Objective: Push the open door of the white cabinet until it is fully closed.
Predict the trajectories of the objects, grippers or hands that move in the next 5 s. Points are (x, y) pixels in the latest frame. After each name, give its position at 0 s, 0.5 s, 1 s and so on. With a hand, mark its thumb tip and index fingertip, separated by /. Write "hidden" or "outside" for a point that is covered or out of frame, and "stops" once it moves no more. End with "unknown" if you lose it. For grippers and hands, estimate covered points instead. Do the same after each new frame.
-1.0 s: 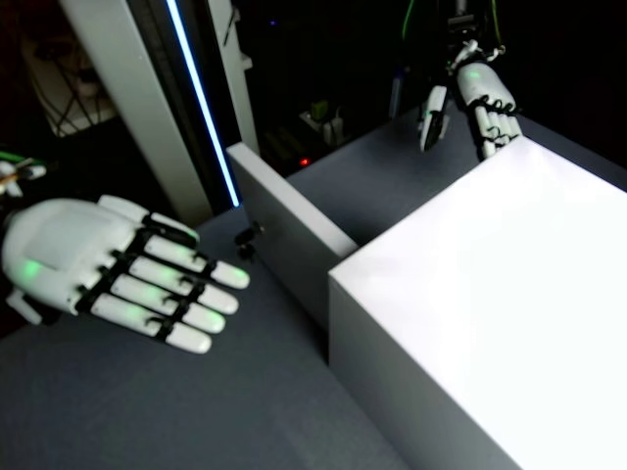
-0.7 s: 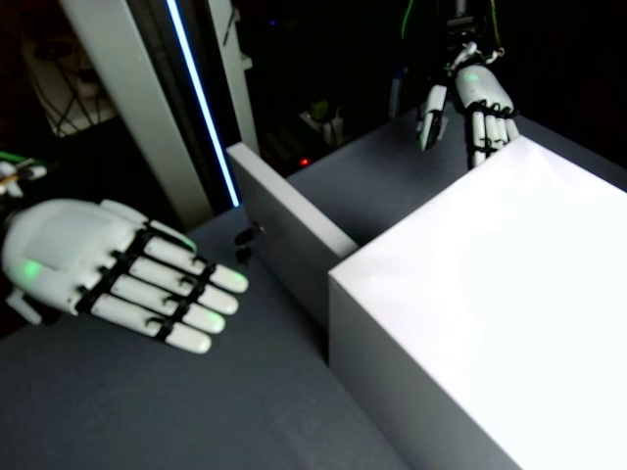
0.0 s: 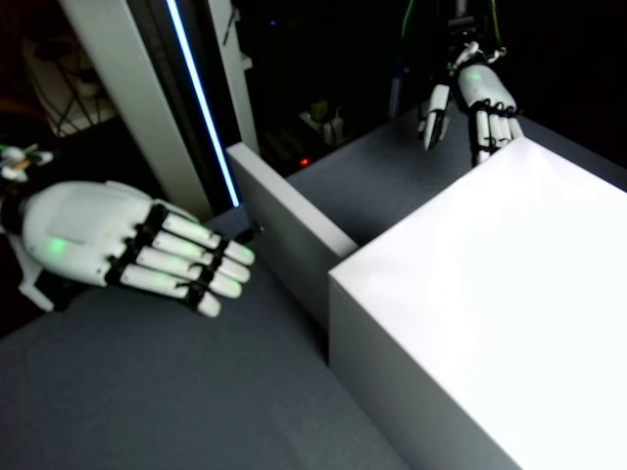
white cabinet door: (292, 240) (292, 240) (319, 227) (339, 225) (359, 222) (378, 219) (409, 227) hidden hidden hidden hidden
left robot hand: (202, 229)/(252, 258) (215, 212)/(265, 229) (248, 209)/(292, 218) (272, 202)/(315, 208) (296, 196)/(338, 197) (319, 190)/(361, 186) (340, 198)/(388, 195) (347, 205)/(400, 204) (332, 176)/(387, 170) (277, 177)/(335, 180) (239, 192)/(299, 211)
right robot hand: (428, 148)/(483, 165) (432, 150)/(489, 162) (435, 151)/(491, 160) (437, 149)/(493, 158) (438, 148)/(495, 156) (440, 147)/(497, 155) (439, 146)/(499, 154) (440, 146)/(500, 153) (442, 145)/(503, 151) (442, 141)/(505, 147) (442, 136)/(509, 143)

